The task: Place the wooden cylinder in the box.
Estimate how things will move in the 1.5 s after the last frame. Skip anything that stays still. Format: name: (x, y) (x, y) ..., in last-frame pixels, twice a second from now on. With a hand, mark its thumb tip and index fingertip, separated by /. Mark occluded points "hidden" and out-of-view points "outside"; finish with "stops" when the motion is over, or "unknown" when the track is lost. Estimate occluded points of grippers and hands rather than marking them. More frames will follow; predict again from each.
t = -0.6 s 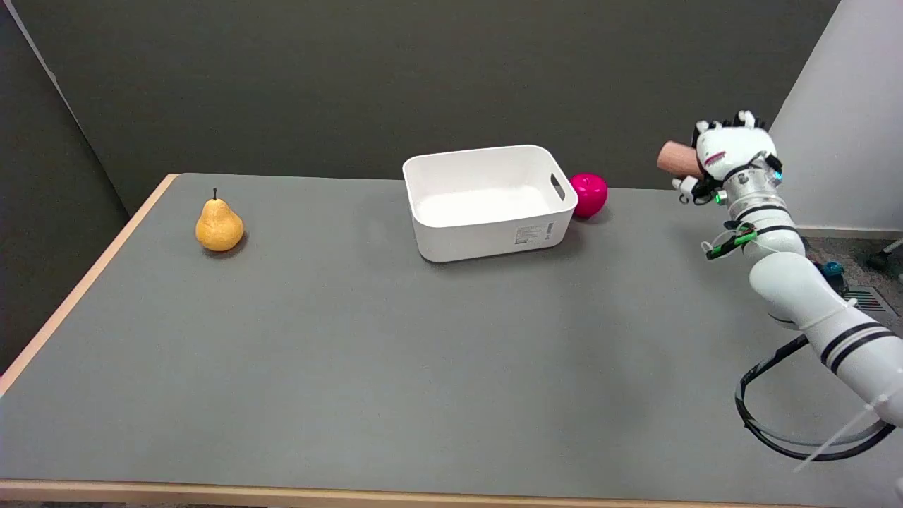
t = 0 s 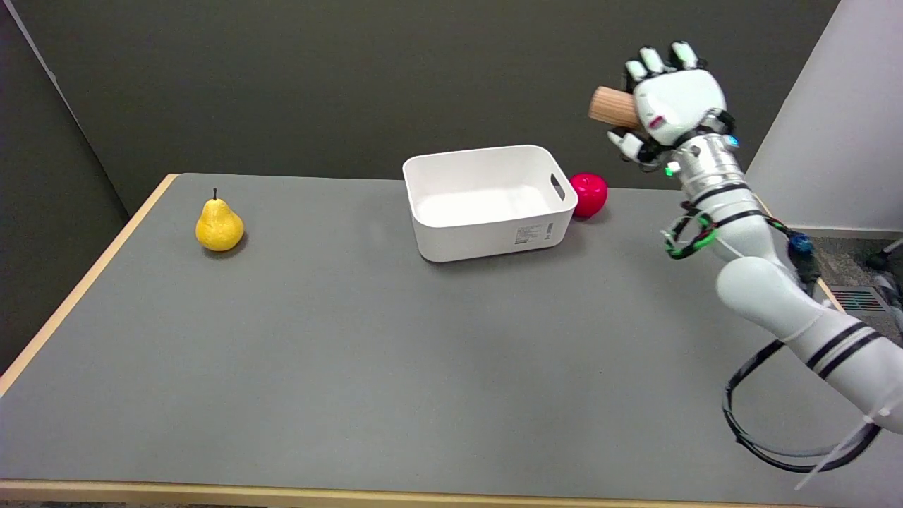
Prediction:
wooden cylinder: (626, 110) (561, 147) (495, 183) (478, 191)
white five-fingered robot hand: (611, 135)/(631, 69) (550, 169)/(563, 111) (490, 203)/(495, 152) (471, 202)/(473, 155)

